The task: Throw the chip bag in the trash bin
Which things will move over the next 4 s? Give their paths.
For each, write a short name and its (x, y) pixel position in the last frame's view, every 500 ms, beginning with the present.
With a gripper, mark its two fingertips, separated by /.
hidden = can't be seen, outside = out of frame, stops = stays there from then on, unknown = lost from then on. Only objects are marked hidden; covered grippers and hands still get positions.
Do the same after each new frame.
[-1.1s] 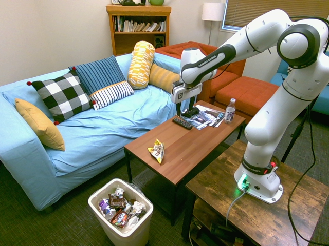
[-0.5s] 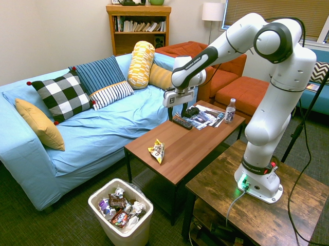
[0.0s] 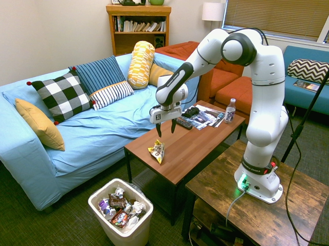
yellow chip bag: (157, 152) (157, 152) (157, 152) (157, 152) (150, 159) (138, 170) (127, 181) (126, 191) (131, 203)
robot gripper: (160, 137)/(172, 133) (158, 148)/(170, 144) (159, 151)/(169, 147) (160, 151)/(166, 148) (152, 157)/(156, 154) (139, 165)/(143, 163) (125, 174)/(130, 171) (126, 185)/(131, 181) (125, 187)/(131, 182)

